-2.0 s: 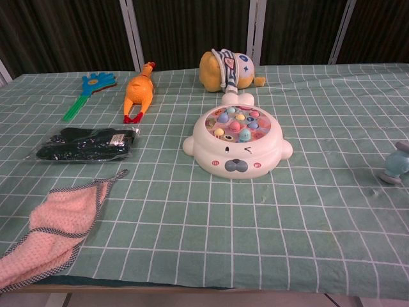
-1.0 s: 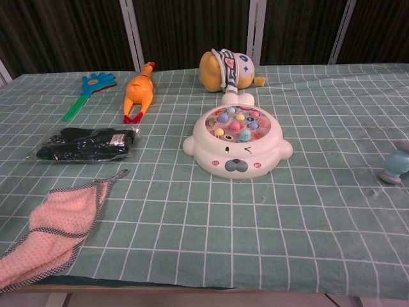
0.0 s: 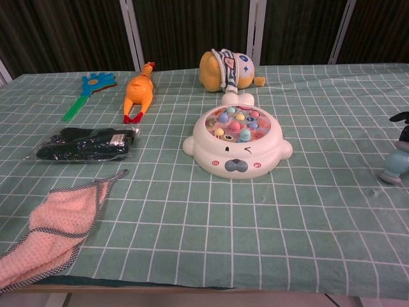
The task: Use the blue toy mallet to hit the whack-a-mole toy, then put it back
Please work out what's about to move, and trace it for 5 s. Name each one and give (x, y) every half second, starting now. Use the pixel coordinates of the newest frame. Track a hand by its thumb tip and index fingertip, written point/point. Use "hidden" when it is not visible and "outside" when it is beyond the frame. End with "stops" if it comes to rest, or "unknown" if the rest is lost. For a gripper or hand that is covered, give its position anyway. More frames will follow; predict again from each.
blue toy mallet: (401, 164) (400, 162) (399, 165) (401, 165) (402, 164) (401, 163) (400, 163) (400, 151) (381, 107) (321, 84) (270, 109)
black five-fingered robot hand: (408, 161)/(390, 120) (406, 168)/(384, 125) (405, 171)/(380, 127) (406, 172)/(383, 130) (408, 173)/(396, 152) (407, 171)/(400, 153) (404, 172)/(398, 153) (405, 160)/(399, 140) (374, 114)/(378, 100) (307, 89)/(314, 77) (256, 114)/(255, 101)

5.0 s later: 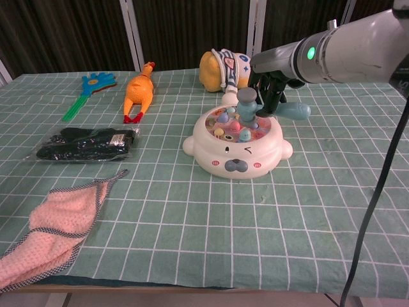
blue toy mallet: (270, 109) (267, 114) (267, 121) (265, 109) (261, 111) (257, 111) (251, 101) (245, 108) (248, 102) (314, 115) (380, 152)
black five-fingered robot hand: (256, 114)/(255, 101) (253, 118)/(252, 106) (254, 126)/(253, 113) (252, 113)/(252, 100) (248, 114)/(248, 101) (245, 114)/(246, 101) (239, 104)/(241, 91) (234, 110)/(236, 97) (236, 105)/(239, 92) (302, 119)/(308, 106) (373, 160)/(372, 144)

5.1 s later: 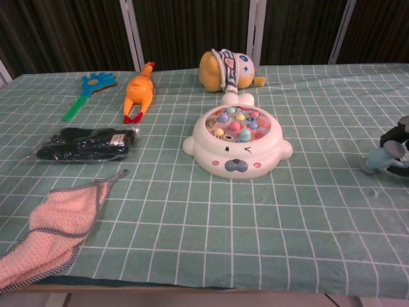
blue toy mallet: (393, 160) (399, 156) (397, 159) (396, 166) (398, 167) (398, 160) (398, 156) stops
black five-fingered robot hand: (387, 169)/(384, 153) (383, 174)/(385, 155) (382, 175)/(385, 155) (388, 178)/(389, 157) (396, 176)/(394, 158) (396, 171)/(397, 151) (401, 167)/(401, 144) (404, 165)/(404, 142) (406, 164)/(405, 139) (408, 162)/(406, 136) outside

